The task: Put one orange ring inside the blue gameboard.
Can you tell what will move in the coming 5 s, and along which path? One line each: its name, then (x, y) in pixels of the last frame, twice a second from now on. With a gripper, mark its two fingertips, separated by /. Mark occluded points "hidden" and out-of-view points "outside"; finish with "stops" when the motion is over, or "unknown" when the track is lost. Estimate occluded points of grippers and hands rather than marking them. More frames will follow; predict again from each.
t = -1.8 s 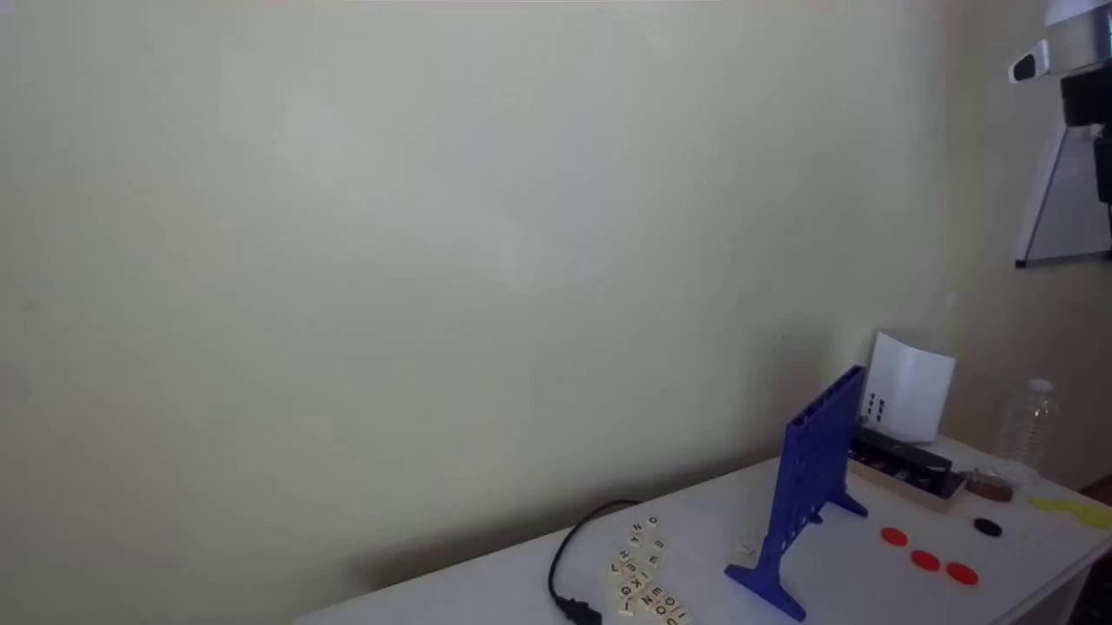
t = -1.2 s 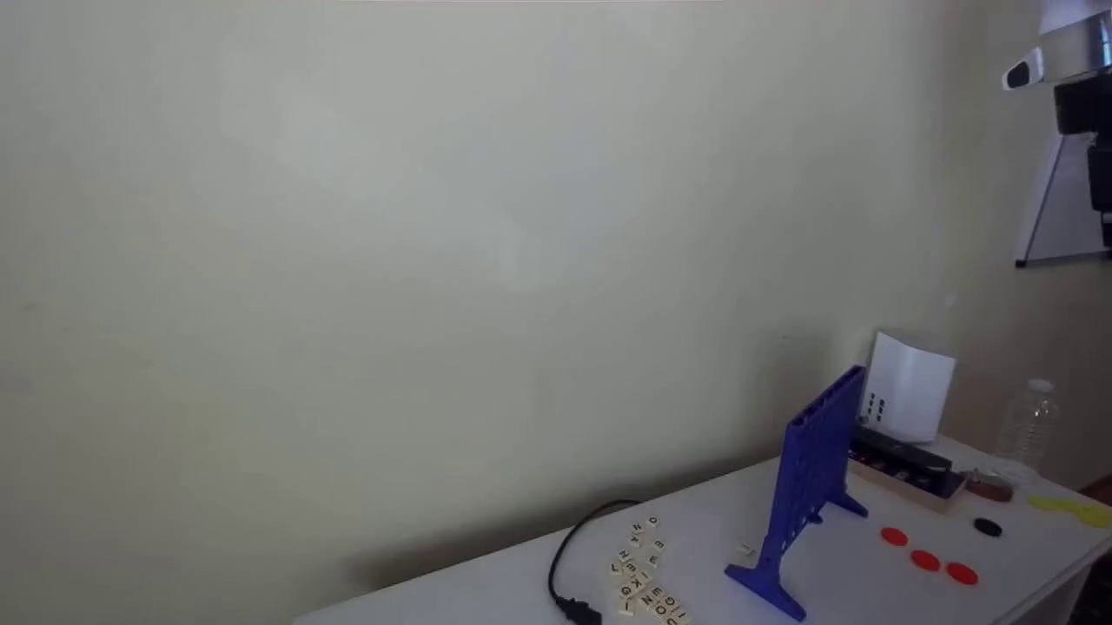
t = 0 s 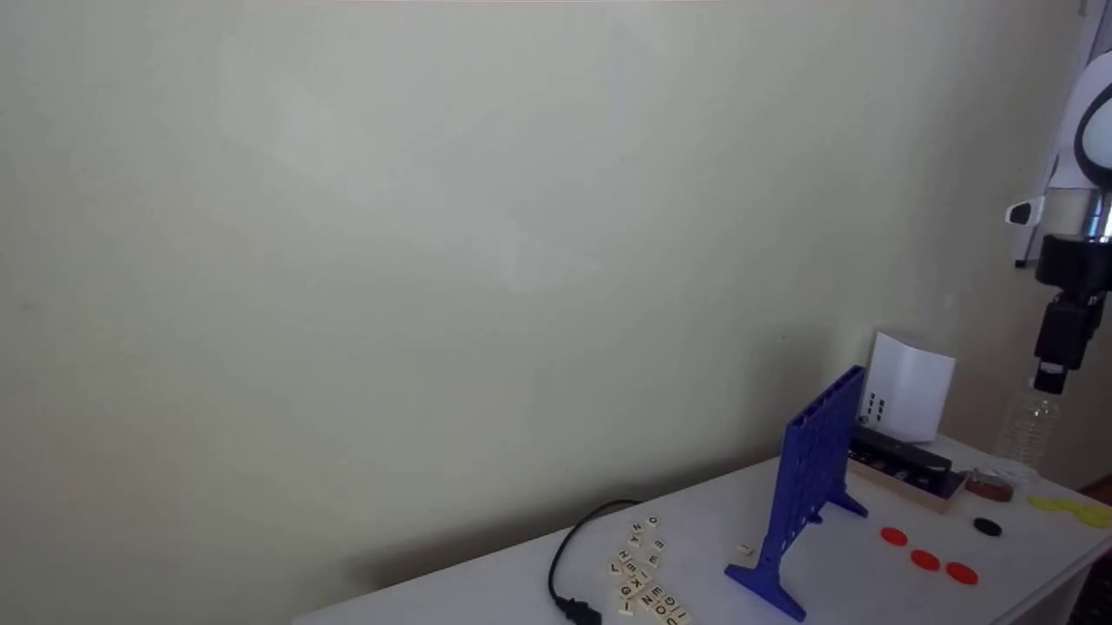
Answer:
gripper: (1066, 366)/(1048, 388) (1063, 371)/(1043, 393) (1022, 408)/(997, 422) (987, 440)/(958, 457) (979, 470)/(947, 485) (971, 483)/(940, 498) (953, 491)/(918, 504) (930, 498)/(895, 510) (922, 510)/(888, 522) (914, 519)/(879, 531) (907, 524)/(877, 534)

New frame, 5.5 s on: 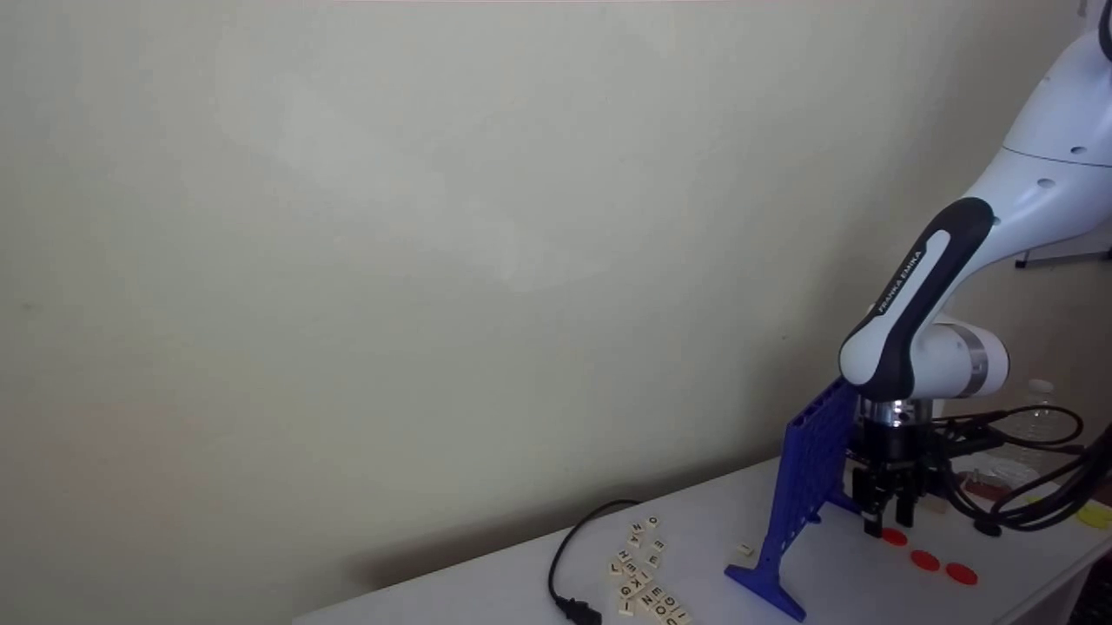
orange disc: (893, 536) (893, 536) (893, 536) (893, 536) (894, 536) (895, 535) (901, 536) (910, 525) (912, 505) (905, 480) (888, 454)
gripper: (904, 524)/(874, 534) (899, 525)/(876, 533) (901, 522)/(869, 535) (903, 526)/(880, 538) (901, 529)/(884, 540) (898, 529)/(887, 536) (904, 529)/(892, 536) (914, 519)/(903, 526) (912, 495)/(903, 503) (901, 468)/(893, 477) (871, 437)/(865, 445)

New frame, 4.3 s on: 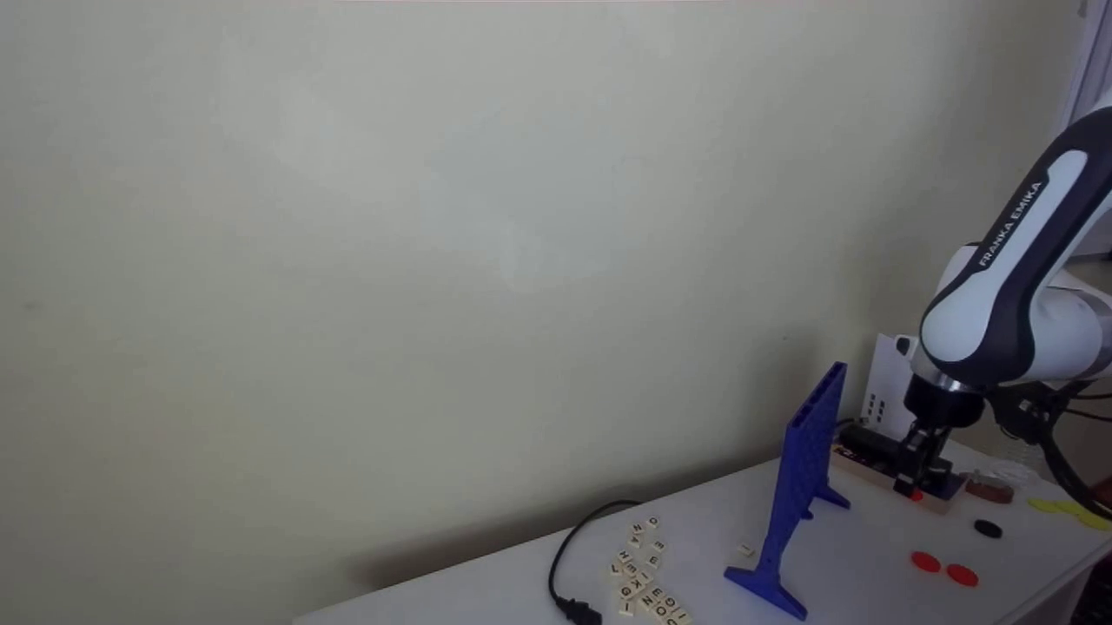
orange disc: (912, 493) (896, 466) (880, 439) (877, 419) (877, 399) (871, 385) (862, 373) (855, 362) stops
gripper: (909, 482)/(901, 491) (881, 452)/(875, 460) (874, 425)/(868, 432) (880, 410)/(875, 417) (877, 386)/(873, 392) (869, 375)/(866, 381) (859, 363)/(857, 367) (855, 355)/(852, 358) stops

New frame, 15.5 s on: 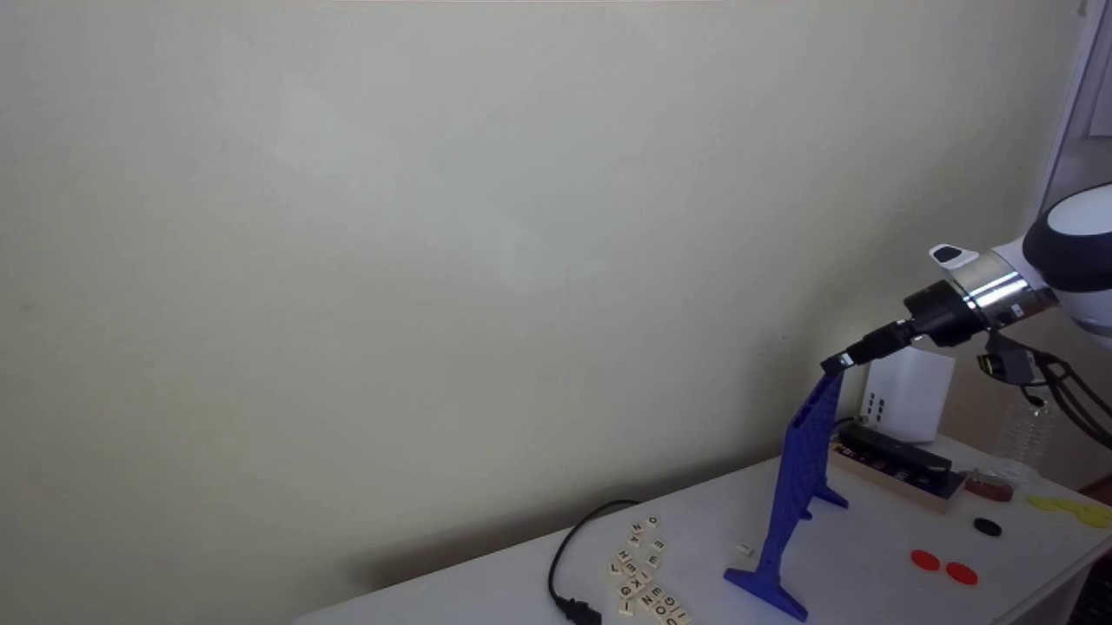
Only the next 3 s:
gripper: (831, 368)/(825, 371) (837, 366)/(828, 371) (834, 352)/(825, 357) (846, 328)/(832, 330) (887, 313)/(869, 316) (942, 325)/(923, 329) (987, 339)/(976, 343)

